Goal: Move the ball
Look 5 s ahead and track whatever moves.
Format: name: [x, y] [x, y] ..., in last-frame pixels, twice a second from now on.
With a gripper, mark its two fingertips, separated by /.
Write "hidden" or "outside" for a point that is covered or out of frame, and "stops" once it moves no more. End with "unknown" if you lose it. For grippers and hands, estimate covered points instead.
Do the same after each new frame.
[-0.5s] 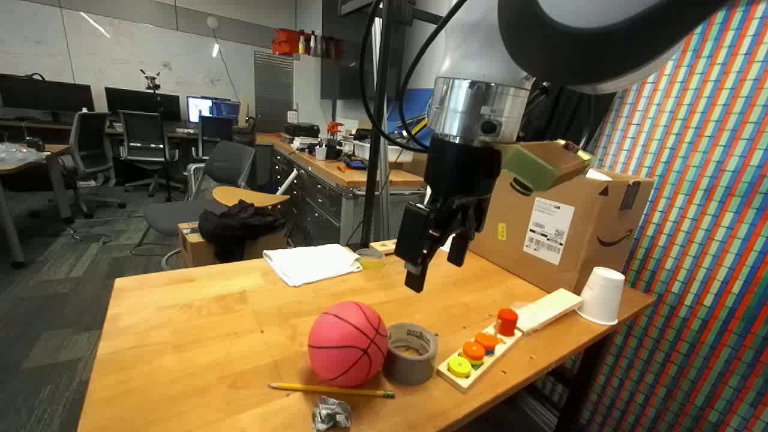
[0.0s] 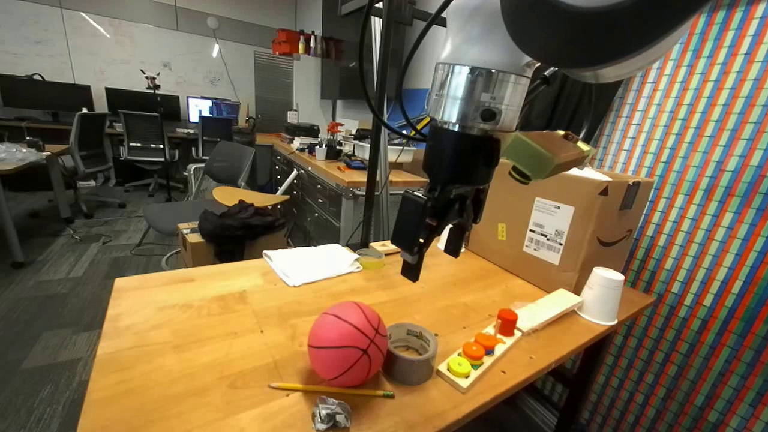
pink mini basketball: [348, 343] [348, 343] [348, 343] [348, 343] [348, 343] [348, 343] [348, 343] [348, 343] [348, 343] [356, 329] [382, 290]
gripper: [450, 253]/[412, 276] [450, 253]/[412, 276] [451, 254]/[413, 277] [421, 250]/[390, 282] [349, 247]/[329, 289] [246, 299]/[233, 356] [264, 318]/[289, 360] [299, 336]/[347, 359] [311, 386]/[369, 406] [323, 351]/[372, 373] [352, 244]/[383, 270]

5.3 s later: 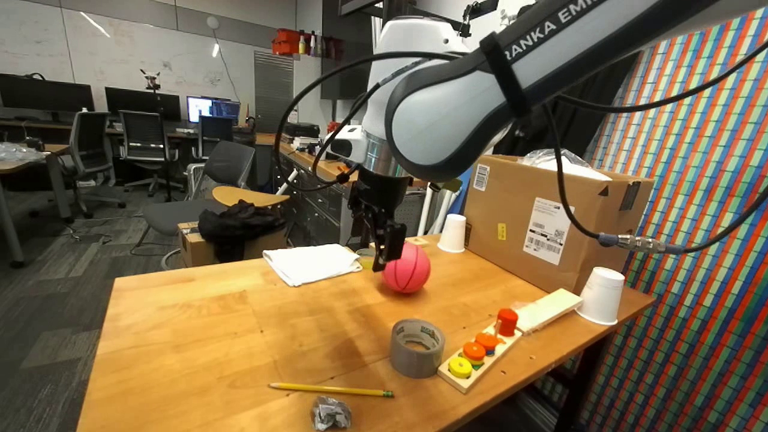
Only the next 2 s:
pink mini basketball: [406, 268] [447, 264] [495, 267] [526, 275] [501, 276]
gripper: [357, 236]/[378, 268] [348, 254]/[357, 294] [350, 264]/[358, 308] [372, 254]/[384, 296] [376, 251]/[386, 293]

